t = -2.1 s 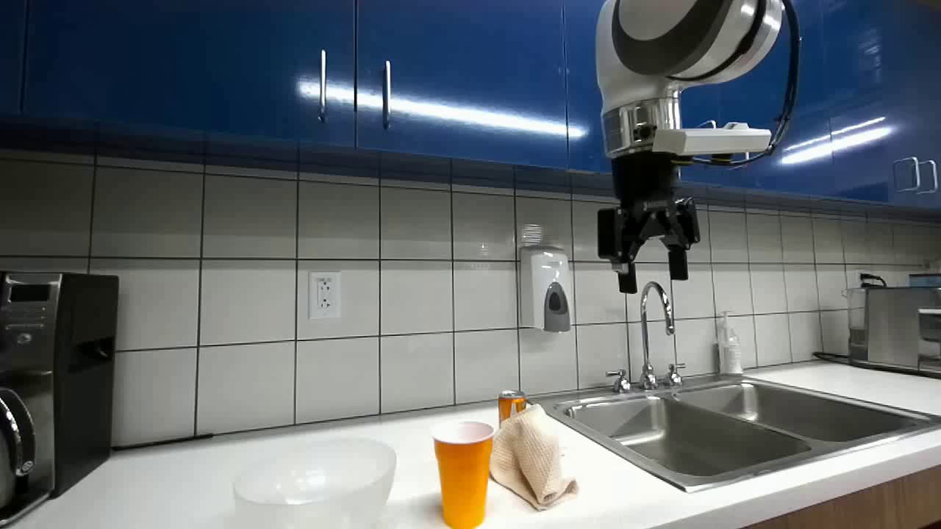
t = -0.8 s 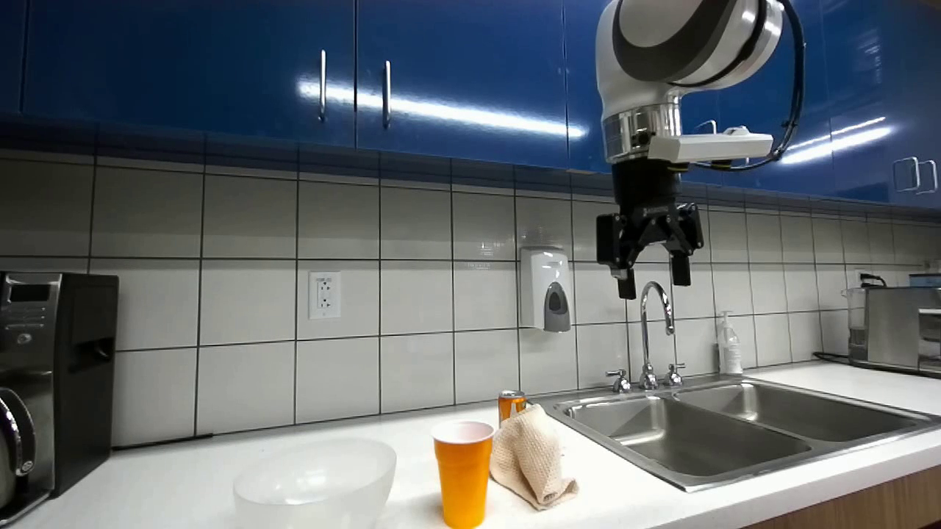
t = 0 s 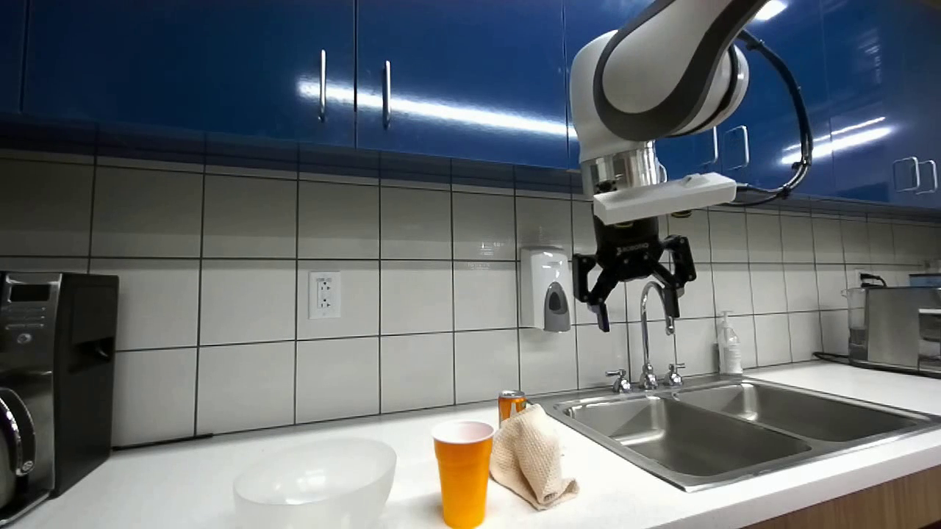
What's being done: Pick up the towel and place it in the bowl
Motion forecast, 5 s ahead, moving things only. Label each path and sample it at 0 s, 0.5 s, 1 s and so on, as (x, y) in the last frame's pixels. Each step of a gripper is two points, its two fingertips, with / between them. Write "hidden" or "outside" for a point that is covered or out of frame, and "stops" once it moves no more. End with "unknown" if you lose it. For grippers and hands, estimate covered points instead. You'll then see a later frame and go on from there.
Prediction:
gripper: (669, 316)/(607, 329) (643, 337)/(584, 347) (610, 351)/(556, 357) (575, 373)/(526, 379) (562, 397)/(515, 403) (561, 425)/(514, 432) (565, 438)/(517, 446) (558, 446)/(526, 451) (544, 451)/(541, 451) (538, 445)/(535, 446) (529, 406)/(526, 407)

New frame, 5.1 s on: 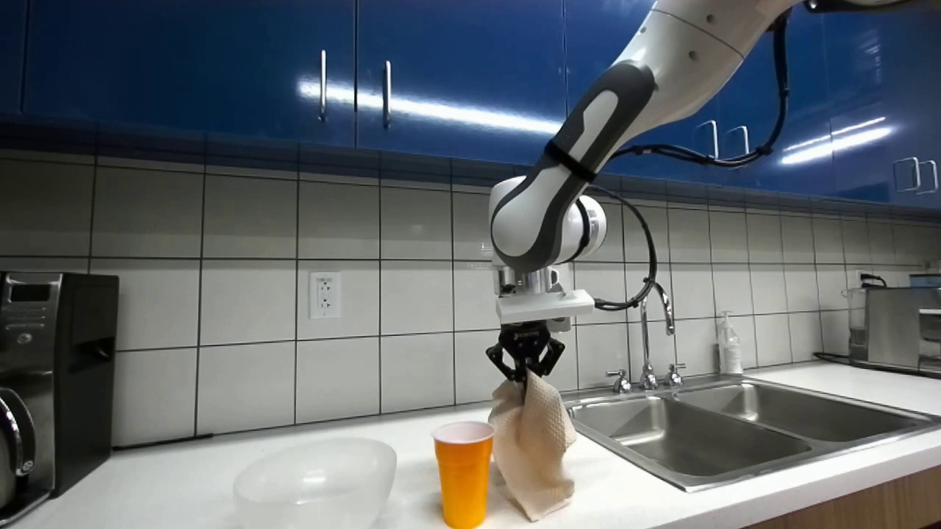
beige towel: (531, 442) (536, 396) (538, 358) (520, 321) (491, 301) (461, 304) (431, 312) (384, 314) (357, 347) (341, 392) (323, 422)
gripper: (530, 401)/(528, 401) (538, 355)/(535, 355) (540, 318)/(538, 318) (523, 281)/(520, 282) (495, 257)/(492, 258) (466, 259)/(463, 259) (430, 261)/(427, 262) (380, 248)/(377, 248) (363, 287)/(359, 289) (338, 333)/(334, 334) (321, 362)/(317, 363)

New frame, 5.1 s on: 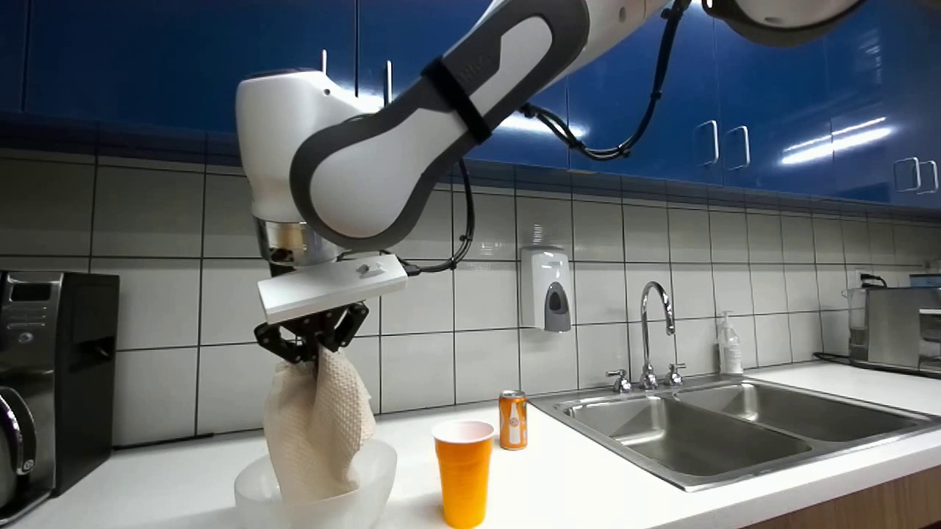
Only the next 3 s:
beige towel: (318, 431) (321, 450) (318, 468) (316, 476) stops
gripper: (324, 373)/(320, 375) (330, 405)/(326, 406) (342, 421)/(327, 428) (363, 405)/(311, 425) (373, 358)/(308, 377) (414, 327)/(355, 343) (474, 314)/(420, 326)

